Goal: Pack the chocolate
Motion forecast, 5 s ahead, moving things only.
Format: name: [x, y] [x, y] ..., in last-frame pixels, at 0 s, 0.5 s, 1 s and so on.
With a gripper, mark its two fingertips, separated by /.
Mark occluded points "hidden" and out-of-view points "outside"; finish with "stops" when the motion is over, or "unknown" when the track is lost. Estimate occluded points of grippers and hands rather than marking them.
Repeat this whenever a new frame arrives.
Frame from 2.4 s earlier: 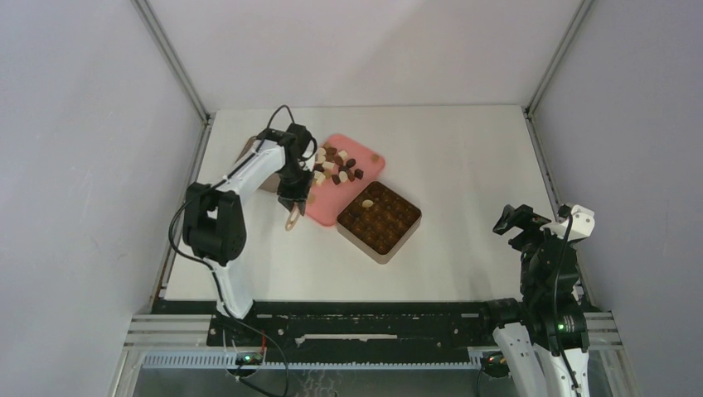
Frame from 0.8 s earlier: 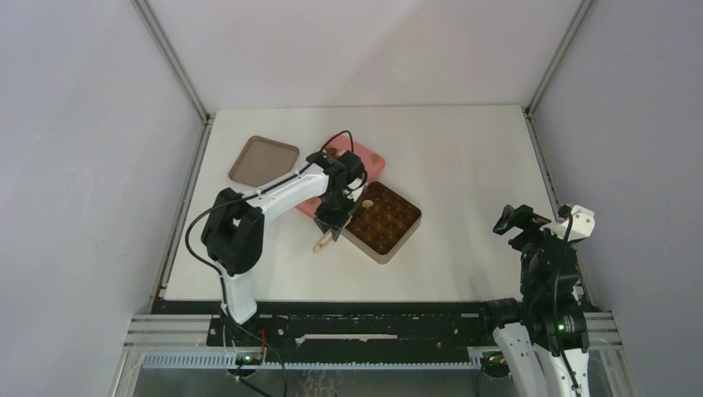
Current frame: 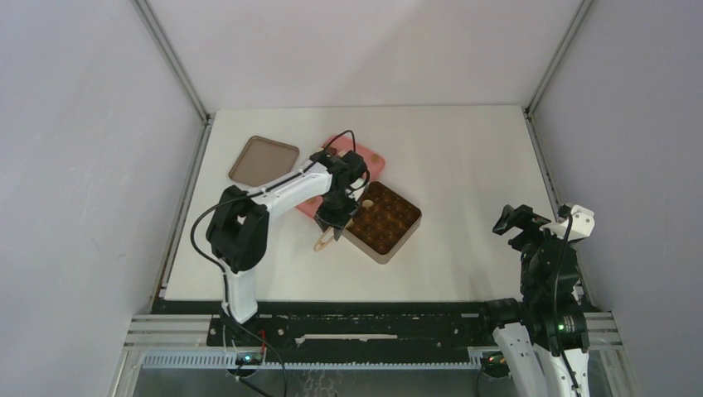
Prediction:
wooden tongs: [330, 236] [342, 225] [355, 215] [368, 217] [371, 221] [373, 218] [372, 216] [371, 214] stops
robot's left gripper: [328, 233]/[337, 238] [330, 228]/[340, 233] [352, 212]/[361, 217] [365, 215]/[373, 220] [369, 218]/[377, 224] [374, 210]/[382, 217] [369, 211]/[381, 220] [361, 203]/[377, 213] [369, 203]/[382, 212] stops
robot's right gripper: [508, 206]/[542, 221] [475, 202]/[504, 212] [429, 198]/[444, 212] [398, 192]/[407, 204] [384, 193]/[392, 203] [378, 193]/[383, 199] [379, 193]/[381, 195] stops

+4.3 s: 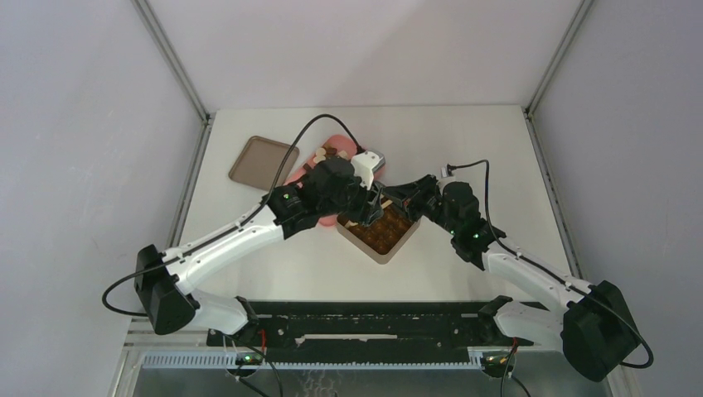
wooden tongs: [369, 214] [368, 212] [368, 211] [361, 208] [340, 200] [311, 191] [304, 193] [305, 193] [305, 194] [310, 194] [331, 195]
caramel chocolate piece: hidden hidden hidden hidden hidden hidden hidden [311, 198] [311, 198] [317, 197] [343, 193]
robot's left gripper: [370, 203]/[382, 211] [371, 205]/[380, 211] [370, 202]/[379, 209] [364, 201]/[372, 206] [336, 202]/[345, 206] [308, 198]/[318, 200] [295, 202]/[306, 204] [297, 200]/[308, 202] [299, 204]/[308, 205] [300, 200]/[308, 201] [332, 196]/[339, 198]
robot's right gripper: [381, 190]/[381, 192] [380, 190]/[381, 193] [378, 188]/[378, 191] [385, 182]/[386, 194] [433, 180]/[441, 196] [480, 186]/[506, 200] [510, 204]/[543, 219] stops

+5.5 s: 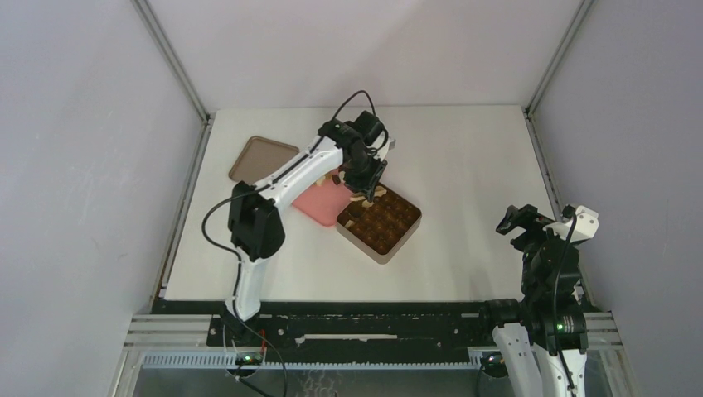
wooden tongs: [368, 195] [375, 200] [367, 196] [343, 183] [321, 181] [324, 182] [322, 183] [317, 185] [314, 187] [343, 205] [362, 213]
robot's left gripper: [363, 197]/[371, 200] [371, 202]/[379, 206] [371, 202]/[381, 206] [344, 185]/[354, 188] [316, 185]/[327, 186] [325, 184]/[334, 185] [320, 194]/[328, 194] [316, 190]/[323, 191] [314, 194]/[321, 195] [343, 208]/[349, 210] [361, 217]/[367, 220]

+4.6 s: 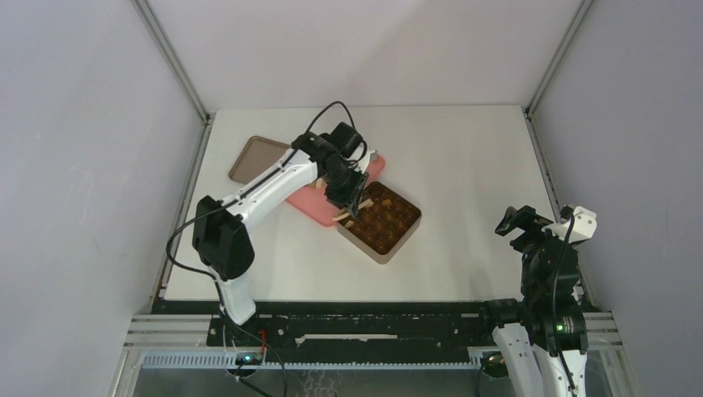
wooden tongs: [353, 212] [366, 214] [366, 213] [364, 211] [350, 204] [313, 188] [315, 188] [316, 189] [316, 189] [317, 192] [332, 207]
robot's left gripper: [349, 212]/[355, 214] [363, 216]/[369, 219] [363, 214]/[369, 217] [361, 214]/[370, 218] [345, 203]/[354, 207] [307, 193]/[317, 195] [307, 185]/[316, 186] [310, 189]/[318, 190] [314, 197]/[321, 199] [312, 198]/[318, 200] [328, 213]/[334, 215]

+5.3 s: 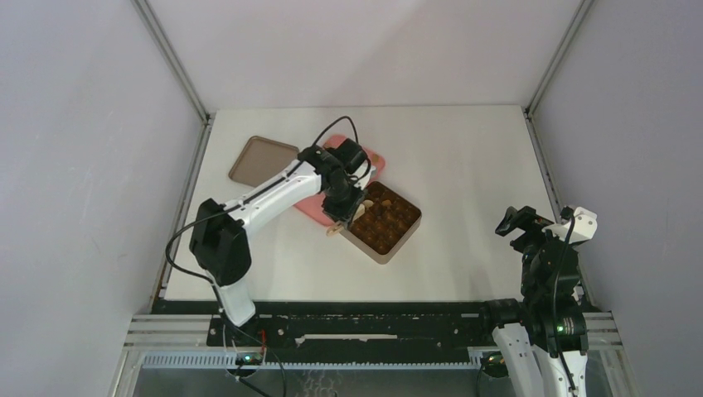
wooden tongs: [346, 220] [353, 228] [355, 228] [347, 222] [315, 196] [307, 182] [310, 185] [313, 187] [316, 187] [317, 187] [318, 192]
robot's left gripper: [342, 224]/[348, 228] [351, 231]/[357, 234] [351, 231]/[359, 235] [345, 223]/[354, 228] [310, 197]/[320, 199] [300, 188]/[310, 190] [304, 190]/[314, 192] [308, 191]/[318, 193] [313, 189]/[323, 190] [313, 191]/[323, 192] [316, 198]/[323, 198]

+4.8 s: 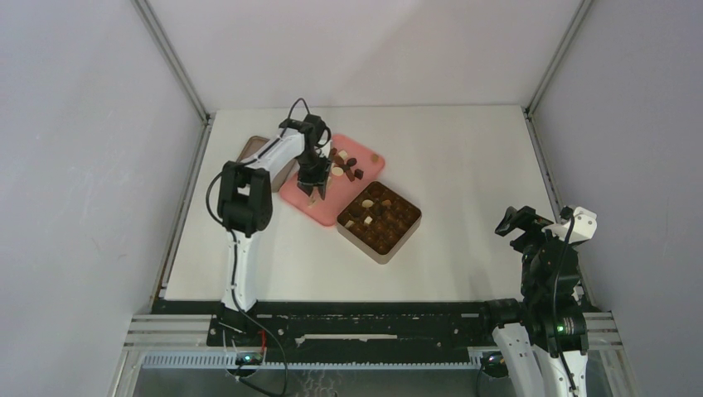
wooden tongs: [317, 192] [319, 192] [320, 199] [332, 223] [337, 231] [342, 239] [350, 234] [359, 224] [372, 222] [378, 227] [377, 227]
cream chocolate piece: hidden hidden [331, 185] [346, 208] [351, 217] [357, 227] stops
robot's left gripper: [314, 197]/[324, 198] [317, 198]/[323, 198] [317, 203]/[324, 204] [331, 229]/[337, 232] [340, 239]/[346, 242] [338, 242]/[347, 246] [338, 240]/[347, 245] [351, 225]/[359, 230] [369, 222]/[377, 228] [373, 226]/[381, 232] [374, 224]/[382, 230]
robot's right gripper: [511, 208]/[545, 223] [511, 208]/[545, 223] [511, 208]/[545, 223] [511, 208]/[545, 223] [511, 208]/[545, 223] [511, 208]/[545, 223] [494, 207]/[527, 219] [449, 201]/[467, 214] [408, 196]/[418, 211] [390, 194]/[397, 207] [386, 201]/[388, 205]

